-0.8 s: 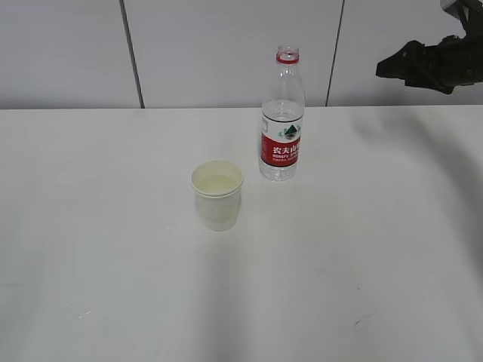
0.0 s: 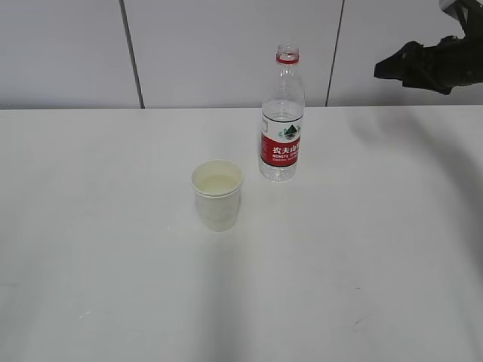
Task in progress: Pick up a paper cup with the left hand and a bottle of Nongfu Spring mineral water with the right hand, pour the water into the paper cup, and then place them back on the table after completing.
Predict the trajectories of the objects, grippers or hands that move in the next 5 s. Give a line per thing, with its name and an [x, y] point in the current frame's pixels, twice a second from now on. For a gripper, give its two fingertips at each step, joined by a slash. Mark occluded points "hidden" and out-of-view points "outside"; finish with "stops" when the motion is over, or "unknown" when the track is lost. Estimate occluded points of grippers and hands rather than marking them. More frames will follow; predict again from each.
robot's right gripper: [380, 76]/[404, 83] [398, 71]/[425, 77] [446, 130]/outside [460, 126]/outside outside outside outside stops

